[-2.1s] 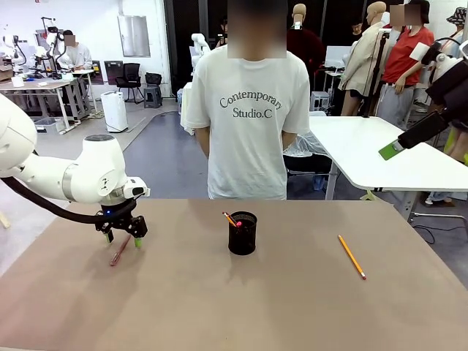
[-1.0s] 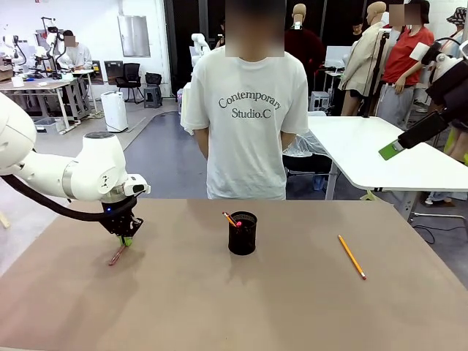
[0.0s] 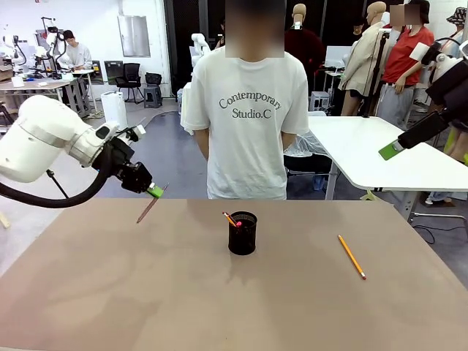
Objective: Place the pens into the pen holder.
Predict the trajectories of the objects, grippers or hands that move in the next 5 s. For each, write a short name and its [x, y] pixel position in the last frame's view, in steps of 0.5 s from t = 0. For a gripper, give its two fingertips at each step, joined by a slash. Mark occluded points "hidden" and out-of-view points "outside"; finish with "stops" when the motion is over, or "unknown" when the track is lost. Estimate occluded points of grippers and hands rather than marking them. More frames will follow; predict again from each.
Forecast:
red pen: [152, 204] [163, 180] [170, 179] [175, 174] [206, 166] [237, 161] [242, 172] [248, 182] [251, 191] [250, 199] hidden
robot's left gripper: [162, 191]/[161, 192] [168, 167]/[167, 167] [174, 171]/[173, 170] [177, 166]/[177, 165] [214, 145]/[214, 143] [244, 157]/[243, 155] [255, 177]/[255, 175] [254, 175]/[254, 173] [253, 188]/[253, 186] [253, 194]/[252, 192] [251, 198]/[249, 190]

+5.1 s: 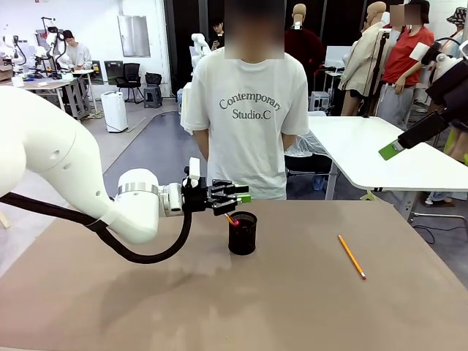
robot's left gripper: [251, 199]/[248, 189] [248, 204]/[244, 185] [248, 204]/[244, 185] [248, 204]/[244, 185] [230, 200]/[231, 180] [188, 189]/[195, 169] [158, 183]/[166, 166] [151, 180]/[157, 164] stops

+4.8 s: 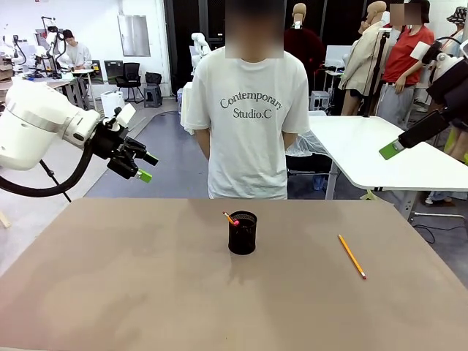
robot's right gripper: [396, 148]/[383, 156] [396, 148]/[383, 156] [380, 169]/[357, 176] [370, 192]/[341, 201] [366, 209]/[337, 218] [365, 209]/[336, 218] [366, 220]/[338, 226] [364, 234]/[336, 236] [360, 233]/[332, 235] [358, 240]/[331, 241] [360, 241]/[333, 243]

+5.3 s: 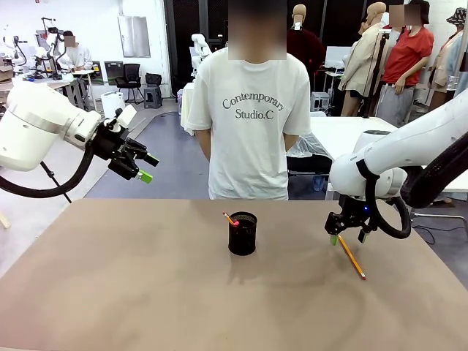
yellow pencil: [352, 257] [354, 258] [357, 258] [352, 254] [337, 228] [321, 199] [312, 190] [308, 191] [287, 185] [261, 178] [250, 184]
robot's right gripper: [360, 242]/[333, 243] [354, 245]/[339, 246] [349, 245]/[346, 245] [345, 244]/[343, 244] [326, 216]/[324, 216] [310, 177]/[309, 177] [309, 173]/[308, 173] [308, 176]/[307, 176] [277, 159]/[277, 160] [256, 163]/[256, 164] [247, 169]/[247, 170]

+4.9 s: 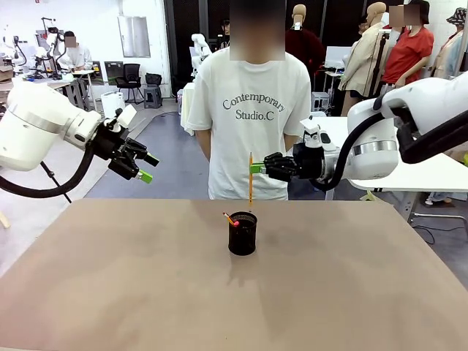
yellow pencil: [251, 182] [245, 190] [246, 196] [247, 197] [248, 205] [246, 213] [244, 222] [243, 227] stops
robot's right gripper: [248, 167]/[249, 168] [243, 176]/[243, 178] [245, 182]/[245, 183] [245, 183]/[246, 184] [246, 192]/[247, 193] [246, 199]/[246, 201] [245, 197]/[248, 203] [248, 194]/[255, 207] [250, 195]/[257, 208] [250, 196]/[257, 210] [256, 189]/[261, 203]

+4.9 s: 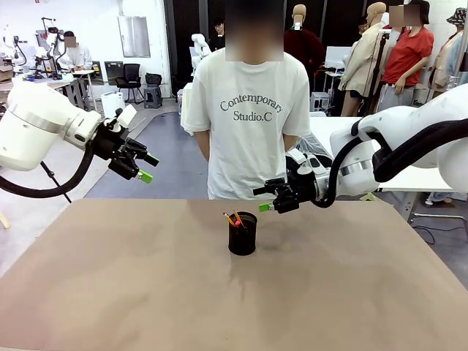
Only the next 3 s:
robot's right gripper: [253, 192]/[259, 206] [270, 178]/[275, 191] [296, 166]/[300, 179] [312, 157]/[318, 171] [325, 148]/[330, 161] stops

